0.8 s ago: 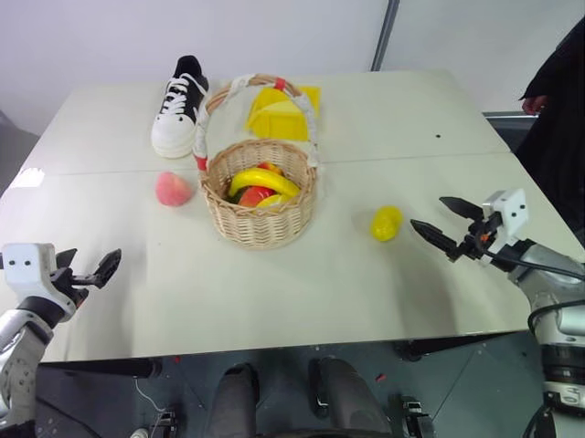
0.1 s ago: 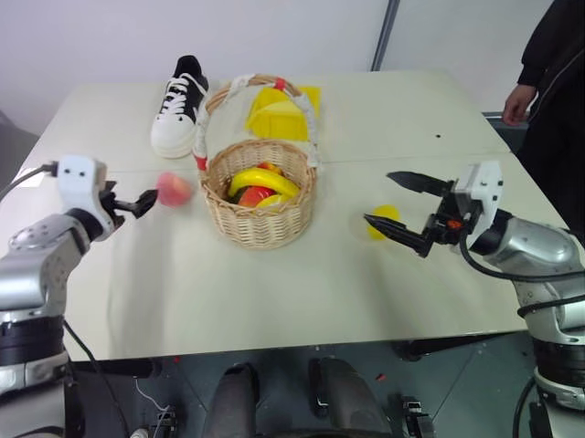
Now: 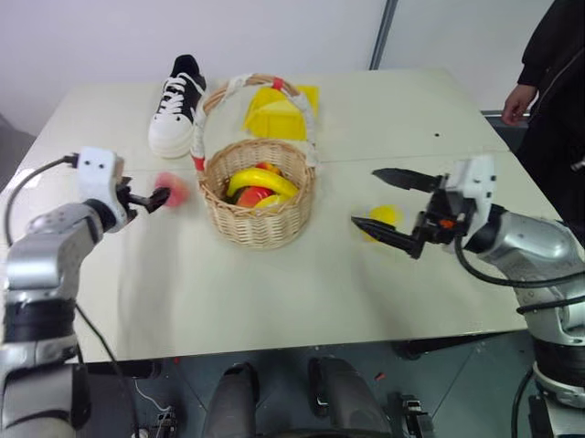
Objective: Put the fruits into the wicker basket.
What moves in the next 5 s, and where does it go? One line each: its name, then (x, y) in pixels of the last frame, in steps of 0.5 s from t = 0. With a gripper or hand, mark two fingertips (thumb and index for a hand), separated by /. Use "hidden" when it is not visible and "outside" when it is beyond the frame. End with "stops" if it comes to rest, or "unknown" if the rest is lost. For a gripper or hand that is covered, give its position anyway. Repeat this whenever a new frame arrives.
pink peach: (173, 189) (173, 189) (145, 193) (202, 180) (256, 178) (265, 184) (263, 185) (260, 186) stops
yellow lemon: (386, 223) (386, 223) (386, 223) (390, 223) (392, 224) (392, 224) (395, 222) (352, 200) (286, 171) (291, 178) (292, 178)
left gripper: (131, 178)/(170, 189) (155, 182)/(188, 194) (131, 187)/(165, 201) (191, 173)/(221, 191) (246, 157)/(274, 186) (260, 164)/(284, 199) (257, 180)/(279, 218) (231, 192)/(254, 229) (196, 194)/(224, 226) (200, 191)/(228, 222) (202, 190)/(231, 221)
right gripper: (350, 218)/(371, 172) (312, 234)/(329, 179) (318, 241)/(333, 187) (320, 233)/(336, 181) (348, 211)/(376, 181) (378, 212)/(406, 206) (381, 215)/(408, 210) (340, 204)/(364, 188) (269, 179)/(296, 153) (267, 164)/(301, 149) (288, 147)/(317, 135)
human hand: (515, 120)/(506, 124) (557, 145)/(550, 151) outside outside (583, 141)/(581, 164) (583, 140)/(582, 165) (583, 158)/(583, 179) (583, 169)/(583, 188) stops

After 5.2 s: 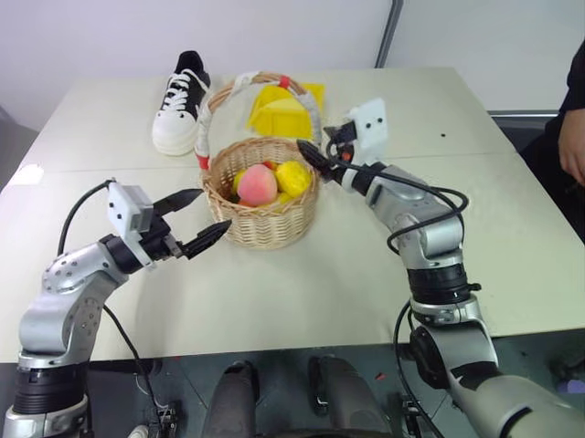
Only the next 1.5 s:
pink peach: (257, 185) (289, 170) (416, 151) (411, 148)
yellow lemon: (292, 178) (340, 164) (449, 160) (445, 160)
wicker basket: (261, 174) (312, 152) (428, 139) (425, 139)
left gripper: (203, 190)/(232, 221) (204, 191)/(232, 221) (228, 182)/(254, 214) (178, 205)/(208, 225)
right gripper: (297, 141)/(324, 129) (368, 120)/(379, 119) (480, 127)/(494, 120) (439, 179)/(469, 164)

